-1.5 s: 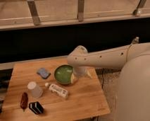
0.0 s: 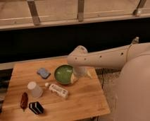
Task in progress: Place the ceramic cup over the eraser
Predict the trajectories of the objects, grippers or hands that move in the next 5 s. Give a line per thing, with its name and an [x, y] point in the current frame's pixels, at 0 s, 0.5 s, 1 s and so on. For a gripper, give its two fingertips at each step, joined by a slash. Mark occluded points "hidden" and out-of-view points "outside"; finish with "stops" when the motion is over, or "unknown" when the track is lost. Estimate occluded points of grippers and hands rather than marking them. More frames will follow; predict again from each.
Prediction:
robot's right gripper: [73, 83]/[89, 78] [72, 81]/[88, 77] [70, 79]/[86, 74] [63, 77]/[79, 71] [45, 81]/[61, 71] [35, 87]/[49, 73] [36, 87]/[50, 74] [33, 88]/[46, 75] [30, 87]/[43, 75] [26, 90]/[39, 77] [24, 93]/[37, 79]

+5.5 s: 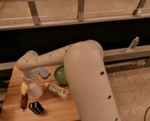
white cup: [35, 90] [35, 90] [35, 90] [35, 90] [39, 87] [48, 81] [55, 79] [50, 84] [45, 88] [43, 92] [39, 97]
robot's right gripper: [24, 95]/[36, 82] [26, 96]/[37, 84] [30, 92]/[35, 88] [32, 88]/[33, 88] [35, 84]/[36, 84] [45, 77]/[45, 76] [52, 75]/[53, 74] [48, 80]/[49, 79] [44, 82]/[45, 81] [40, 87]/[42, 86] [37, 92]/[38, 91]

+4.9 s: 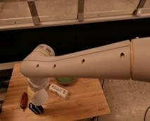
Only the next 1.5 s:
white cup: [40, 97] [37, 99] [36, 101] [35, 102]
robot's right gripper: [38, 92]/[39, 91] [36, 95]/[37, 94] [34, 98]/[35, 96] [30, 101]/[39, 93]

